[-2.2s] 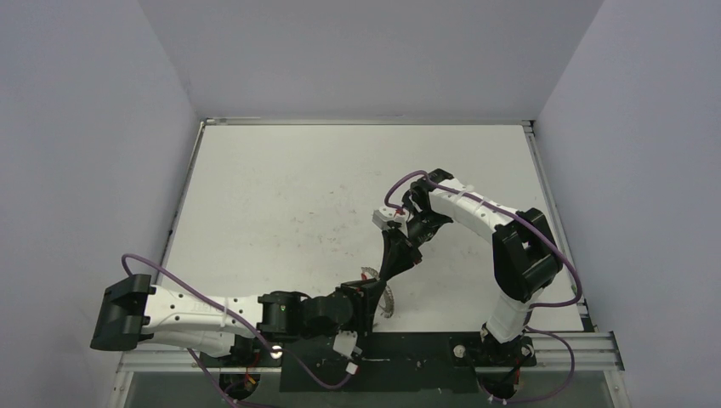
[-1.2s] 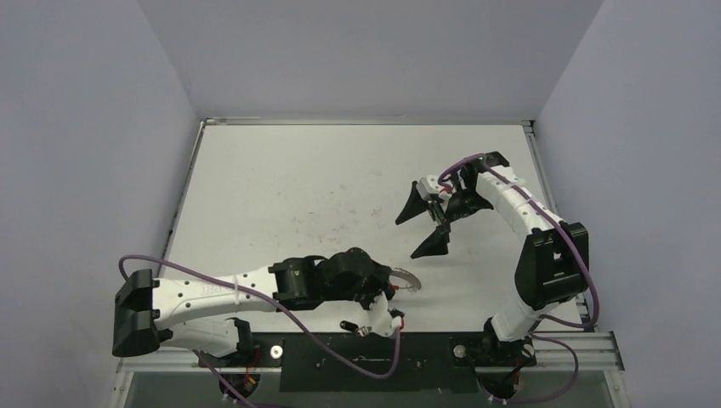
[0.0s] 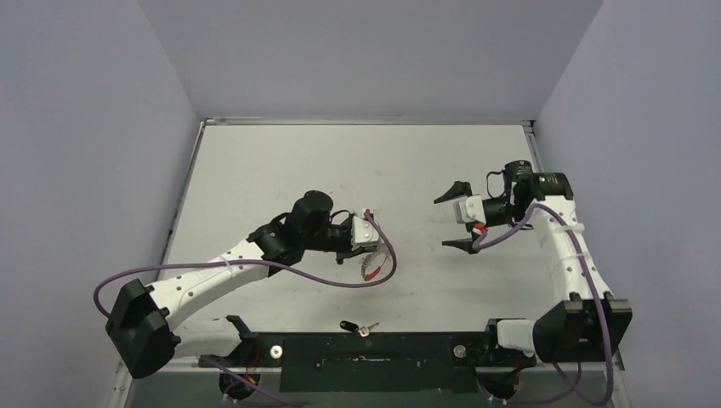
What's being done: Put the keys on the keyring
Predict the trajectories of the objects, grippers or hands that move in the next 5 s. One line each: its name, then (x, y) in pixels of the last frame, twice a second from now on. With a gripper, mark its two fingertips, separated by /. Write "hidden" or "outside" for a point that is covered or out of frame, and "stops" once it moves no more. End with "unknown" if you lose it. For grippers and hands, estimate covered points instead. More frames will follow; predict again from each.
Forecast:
large metal keyring with red clasp and tag: (375, 264) (369, 258) (364, 250) (361, 256) (357, 260) (354, 260) (357, 262) (364, 270) (376, 280) (384, 284) (384, 285)
robot's left gripper: (376, 246)/(376, 249) (368, 238)/(368, 241) (356, 233)/(357, 235) (357, 236)/(358, 238) (356, 239)/(357, 241) (355, 240)/(356, 242) (352, 231)/(355, 244) (346, 239)/(350, 255) (360, 262)/(362, 274) (372, 265)/(373, 274) (380, 266)/(380, 275)
robot's right gripper: (441, 243)/(433, 202) (428, 176)/(463, 152) (412, 198)/(444, 180) (369, 239)/(377, 215) (357, 243)/(358, 231) (355, 243)/(355, 241) (357, 244)/(357, 241) (364, 253)/(364, 250) (380, 274)/(381, 272) stops

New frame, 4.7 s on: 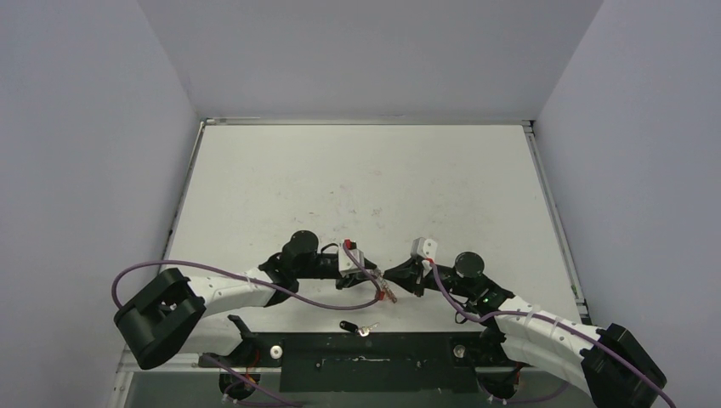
large metal keyring with red clasp and tag: (384, 285) (383, 285) (384, 284) (382, 284) (379, 281) (374, 278) (368, 280) stops
robot's left gripper: (377, 267)/(377, 276) (382, 268)/(383, 273) (381, 268)/(382, 275) (381, 265)/(381, 274) (381, 269)/(382, 271) (375, 256)/(375, 259) (370, 266)/(370, 268) (370, 267)/(370, 270) (371, 267)/(371, 270) (370, 266)/(370, 269) (363, 251)/(365, 262)
robot's right gripper: (383, 275)/(384, 272) (383, 275)/(384, 272) (383, 274)/(384, 272) (383, 273)/(384, 271) (383, 273)/(384, 271) (384, 273)/(390, 253) (377, 269)/(382, 257) (373, 268)/(375, 260) (372, 270)/(373, 264) stops

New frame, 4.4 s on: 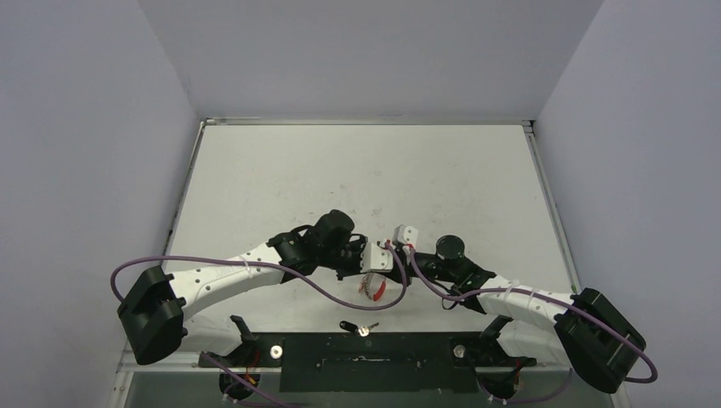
large metal keyring with red clasp and tag: (374, 284) (372, 284) (371, 284) (368, 284) (367, 282) (363, 274) (360, 275) (362, 274) (363, 273) (361, 274) (357, 275)
robot's left gripper: (370, 266)/(370, 269) (365, 254)/(367, 265) (364, 259)/(366, 271) (370, 258)/(371, 269) (371, 265)/(371, 267) (365, 251)/(366, 254) (360, 265)/(360, 268) (361, 268)/(361, 271) (359, 268)/(359, 270) (357, 266)/(357, 269) (347, 255)/(351, 268)
robot's right gripper: (371, 268)/(372, 266) (372, 267)/(372, 265) (372, 269)/(373, 267) (372, 268)/(372, 266) (372, 267)/(373, 265) (375, 268)/(380, 249) (367, 270)/(369, 258) (362, 270)/(363, 261) (359, 270)/(360, 264) (358, 269)/(358, 267) (353, 260)/(354, 258)

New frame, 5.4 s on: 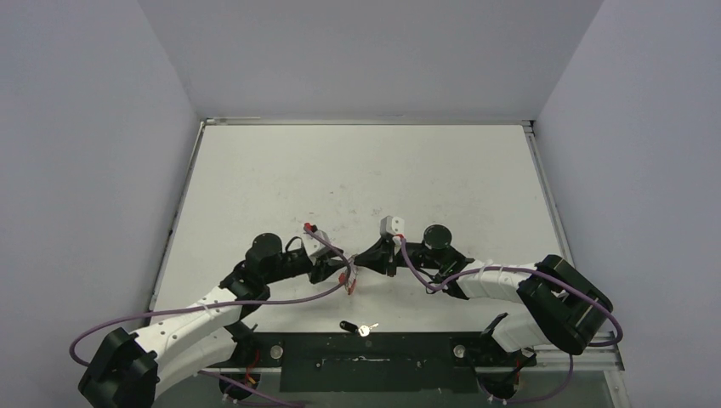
large metal keyring with red clasp and tag: (350, 276) (350, 277) (352, 276) (354, 275) (352, 272) (339, 269) (323, 266) (319, 272) stops
robot's left gripper: (343, 252)/(347, 261) (350, 252)/(353, 262) (347, 255)/(349, 263) (350, 257)/(352, 265) (351, 260)/(352, 262) (334, 246)/(336, 248) (315, 253)/(316, 255) (310, 260)/(311, 262) stops
robot's right gripper: (354, 261)/(354, 259) (354, 262)/(354, 259) (354, 261)/(354, 259) (354, 262)/(354, 259) (354, 264)/(355, 257) (366, 272)/(378, 237) (379, 279)/(397, 253) (370, 316)/(389, 291) (348, 334)/(360, 313) (356, 318)/(357, 315) (370, 266)/(393, 251)

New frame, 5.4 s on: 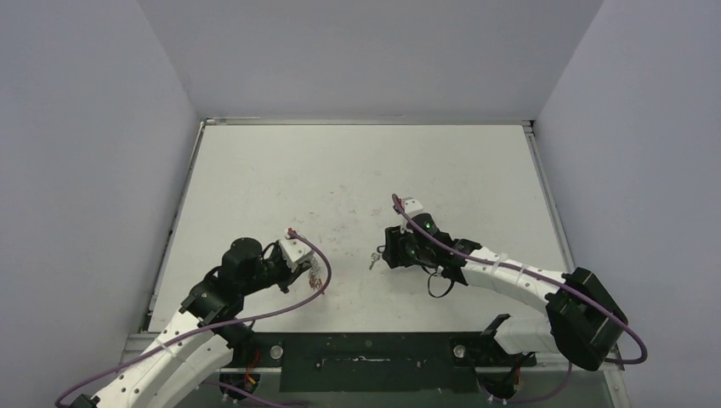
large metal keyring with red clasp and tag: (315, 276) (318, 276) (320, 276) (328, 276) (339, 278) stops
robot's left gripper: (310, 262)/(311, 264) (310, 263)/(312, 265) (311, 263)/(312, 265) (321, 261)/(322, 263) (335, 262)/(336, 264) (338, 262)/(338, 265) stops
robot's right gripper: (384, 256)/(398, 251) (378, 255)/(386, 255) (377, 250)/(379, 250) (370, 242)/(372, 242) (356, 258)/(357, 257) (349, 263)/(350, 262) (341, 265)/(342, 263) (343, 262)/(344, 260) (347, 263)/(348, 261) (342, 269)/(357, 244) (350, 270)/(362, 234)

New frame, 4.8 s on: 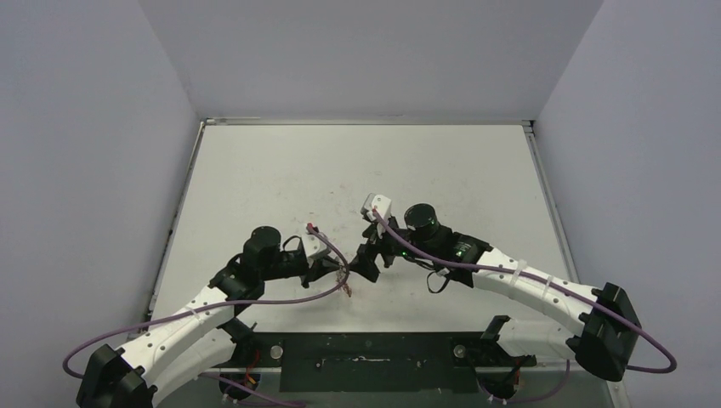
robot's right gripper: (347, 265)/(363, 233) (350, 280)/(355, 243) (343, 272)/(344, 255) (343, 272)/(343, 265) (346, 267)/(346, 263) (345, 266)/(345, 263) (351, 273)/(351, 270) stops

